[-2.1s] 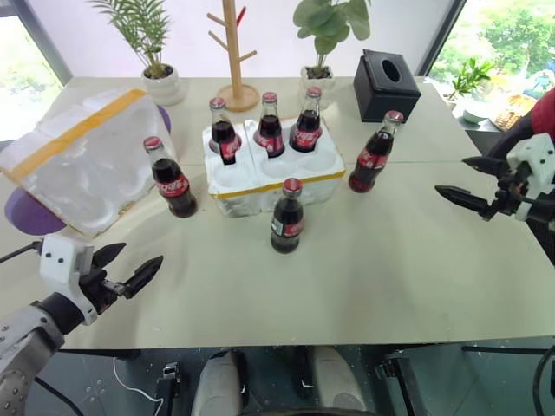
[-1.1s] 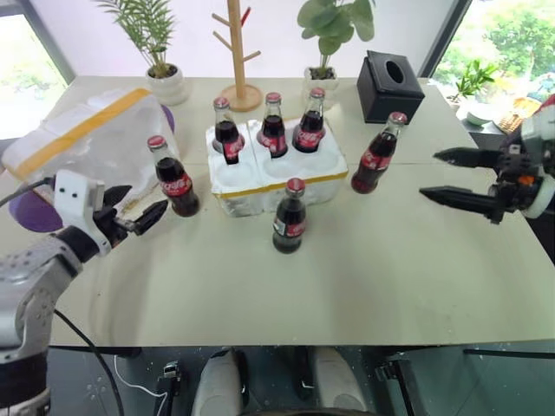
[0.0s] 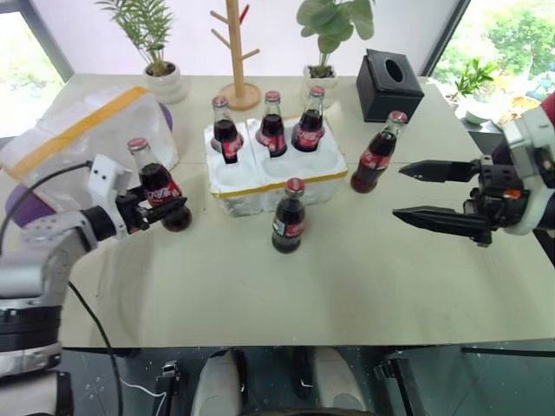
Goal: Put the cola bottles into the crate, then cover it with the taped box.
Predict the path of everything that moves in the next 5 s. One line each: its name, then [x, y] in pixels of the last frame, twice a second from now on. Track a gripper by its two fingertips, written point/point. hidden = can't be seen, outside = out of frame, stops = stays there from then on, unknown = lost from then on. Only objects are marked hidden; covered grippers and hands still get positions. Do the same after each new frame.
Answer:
glass cola bottle: [160, 188] [210, 120] [225, 148] [232, 166] stops
glass cola bottle: [288, 219] [288, 219] [288, 219] [288, 219] [288, 219] [297, 216] [297, 200] [288, 176] [280, 157] stops
left gripper: [156, 186]/[187, 199] [211, 126]/[238, 137] [213, 133]/[238, 153] [208, 130]/[231, 158] [204, 180]/[219, 217] [216, 202]/[231, 242] [219, 190]/[235, 229] [220, 170]/[240, 209] [227, 156]/[250, 193] [252, 158]/[273, 196] [260, 157]/[280, 197]
right gripper: [398, 171]/[392, 211] [386, 170]/[376, 206] [370, 181]/[358, 217] [351, 192]/[338, 228] [307, 203]/[293, 235] [296, 207]/[280, 235] [298, 190]/[278, 215] [295, 161]/[273, 185] [312, 144]/[286, 164] [388, 157]/[357, 173] [382, 127]/[354, 148]

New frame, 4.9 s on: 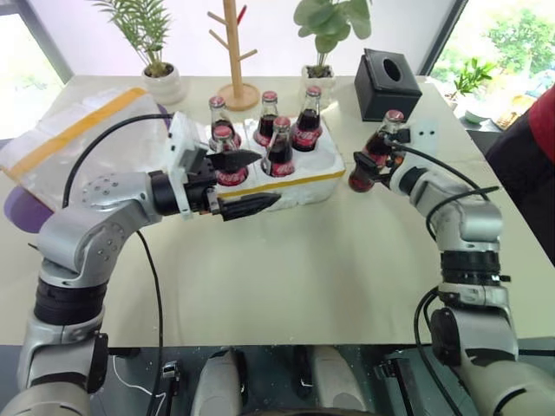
glass cola bottle: [375, 156] [378, 115] [360, 97] [329, 134] [317, 149] [317, 149] [317, 149] [317, 149] [317, 149] [317, 149] hidden
white foam box with yellow tape: [91, 161] [91, 161] [91, 161] [91, 161] [91, 161] [91, 161] [91, 161] [97, 147] [148, 97] [244, 31] [258, 79]
left gripper: [263, 156]/[282, 196] [250, 162]/[272, 200] [246, 161]/[267, 199] [242, 158]/[263, 196] [232, 154]/[251, 193] outside [7, 189]/[38, 225] [42, 183]/[65, 208] [71, 127]/[88, 148] [134, 48]/[147, 75] [160, 95]/[167, 118]
right gripper: [382, 134]/[355, 155] [382, 98]/[351, 119] [360, 87]/[329, 105] [331, 123]/[304, 142] [330, 125]/[308, 152] [345, 104]/[331, 145] [355, 98]/[347, 147] [368, 109]/[357, 160] [380, 127]/[367, 172] [394, 141]/[377, 179] [398, 143]/[380, 179]

